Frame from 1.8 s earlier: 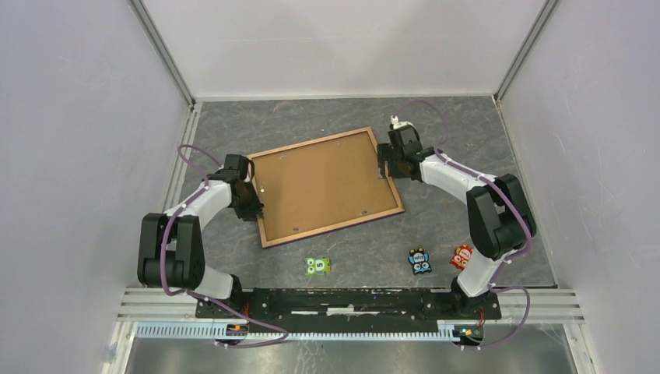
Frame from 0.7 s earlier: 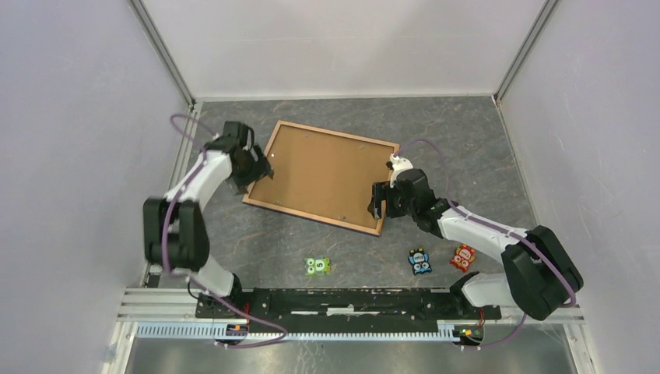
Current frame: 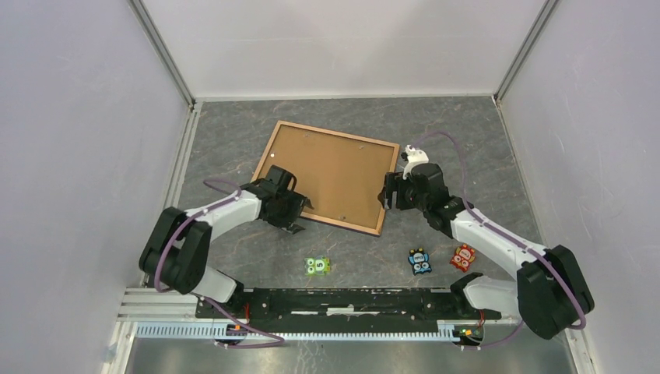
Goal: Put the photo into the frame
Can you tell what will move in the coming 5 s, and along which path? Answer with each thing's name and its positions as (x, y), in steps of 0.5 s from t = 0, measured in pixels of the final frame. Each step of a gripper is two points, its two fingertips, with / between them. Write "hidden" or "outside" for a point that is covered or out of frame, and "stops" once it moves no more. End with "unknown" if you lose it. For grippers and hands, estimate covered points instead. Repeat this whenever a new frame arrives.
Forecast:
wooden picture frame: (325, 176) (328, 170) (327, 186) (327, 193) stops
robot's left gripper: (303, 226)/(310, 208) (303, 209)/(305, 206) (277, 200)/(280, 199) (272, 201)/(276, 201) stops
robot's right gripper: (379, 196)/(400, 193) (383, 193)/(405, 190) (381, 176)/(401, 169) (374, 197)/(391, 188) (372, 201)/(386, 193) (372, 201)/(384, 194) (380, 196)/(382, 196) (373, 200)/(383, 197) (378, 201)/(383, 200) (364, 184)/(382, 177) (350, 150)/(370, 143)

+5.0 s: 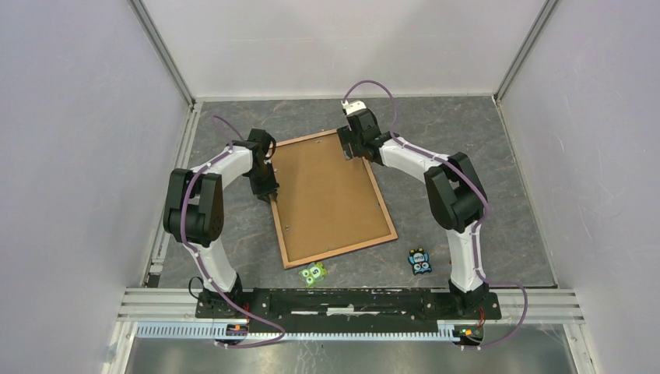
wooden picture frame: (325, 194) (325, 194) (325, 194) (325, 194) (325, 194) (325, 194) (327, 187) (329, 180) (328, 174) (324, 172) (333, 172)
robot's left gripper: (271, 201)/(274, 200) (272, 201)/(275, 200) (272, 201)/(276, 200) (272, 201)/(276, 200) (272, 201)/(276, 200) (266, 203)/(278, 199) (272, 232)/(281, 228) (273, 238)/(287, 232) (274, 225)/(293, 216) (295, 230)/(304, 220) (299, 226)/(303, 222)
robot's right gripper: (350, 150)/(370, 143) (352, 154)/(367, 148) (354, 153)/(365, 149) (361, 149)/(362, 149) (353, 154)/(368, 150) (372, 195)/(388, 189) (375, 201)/(386, 197) (381, 197)/(381, 197) (373, 196)/(373, 196) (353, 205)/(365, 212) (376, 184)/(397, 188)

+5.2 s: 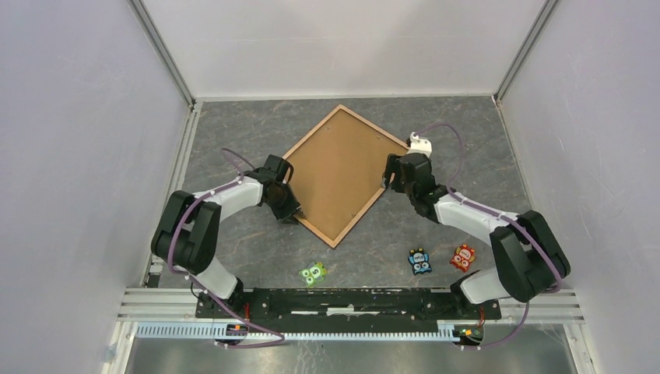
wooden picture frame: (338, 172) (337, 182) (336, 188) (336, 190) (337, 191) (338, 192) (339, 194) (339, 195) (336, 194) (332, 186) (331, 186)
robot's left gripper: (298, 222)/(303, 219) (277, 219)/(282, 218) (274, 220)/(280, 220) (274, 221)/(279, 221) (274, 221)/(279, 221) (275, 222)/(280, 221) (275, 222)/(280, 222) (275, 222)/(280, 222) (271, 219)/(275, 219) (266, 197)/(270, 196) (249, 214)/(270, 200)
robot's right gripper: (384, 175)/(406, 177) (395, 174)/(419, 170) (395, 177)/(417, 172) (391, 172)/(409, 168) (392, 173)/(406, 170) (400, 174)/(403, 173) (400, 177)/(406, 176) (403, 179)/(406, 178) (402, 179)/(402, 179) (398, 179)/(398, 179) (396, 182)/(397, 182)

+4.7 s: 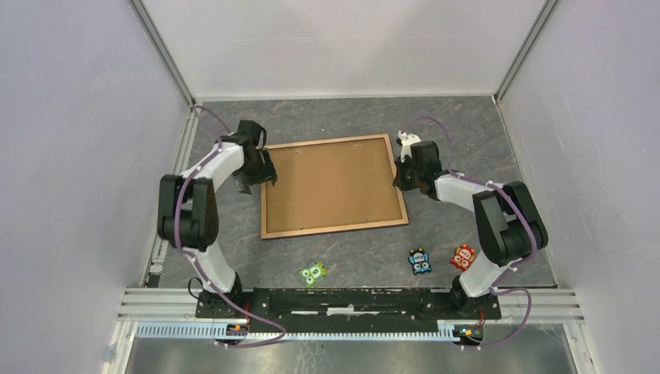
wooden picture frame: (331, 185) (331, 187) (332, 186) (331, 184) (322, 175) (322, 175) (324, 172) (328, 170) (324, 173) (323, 174) (329, 177)
robot's left gripper: (251, 192)/(272, 184) (260, 247)/(277, 229) (284, 247)/(291, 230) (286, 232)/(288, 226) (265, 211)/(271, 203) (291, 229)/(300, 214) (316, 222)/(319, 214) (310, 212)/(314, 208) (285, 205)/(290, 203) stops
robot's right gripper: (396, 181)/(397, 181) (396, 182)/(397, 182) (397, 183)/(398, 183) (396, 184)/(396, 184) (368, 188)/(368, 188) (367, 183)/(367, 183) (372, 177)/(372, 177) (381, 175)/(383, 174) (396, 180)/(412, 176) (390, 184)/(412, 178) (387, 183)/(404, 179)

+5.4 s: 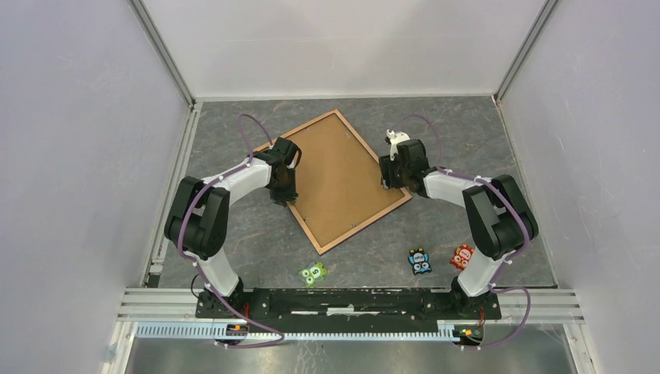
robot's left gripper: (288, 205)/(294, 204) (288, 205)/(294, 204) (288, 205)/(294, 204) (288, 205)/(293, 204) (283, 196)/(287, 195) (278, 190)/(283, 188) (284, 190)/(287, 189) stops
robot's right gripper: (384, 180)/(398, 176) (384, 178)/(398, 174) (386, 175)/(394, 173) (391, 174)/(391, 174) (388, 182)/(388, 182) (379, 200)/(383, 199) (367, 180)/(383, 173) (379, 181)/(401, 175) (370, 144)/(392, 142) (368, 142)/(385, 140) (375, 142)/(378, 142)

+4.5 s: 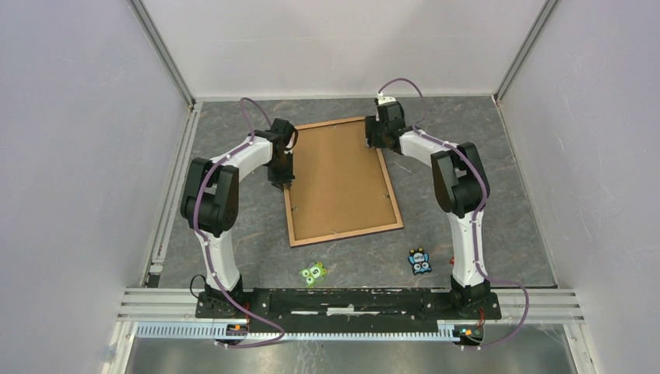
robot's left gripper: (286, 190)/(289, 189) (286, 189)/(290, 189) (287, 190)/(290, 190) (273, 176)/(288, 173) (286, 160)/(301, 158) (300, 166)/(314, 165) (307, 172)/(320, 170) (329, 190)/(342, 192) (357, 224)/(374, 245) (374, 215)/(382, 236) (374, 213)/(377, 223)
robot's right gripper: (368, 142)/(384, 140) (376, 142)/(378, 141) (374, 144)/(389, 141) (393, 190)/(418, 183) (399, 209)/(422, 204) (396, 214)/(414, 210) (394, 214)/(401, 212) (396, 212)/(396, 212) stops

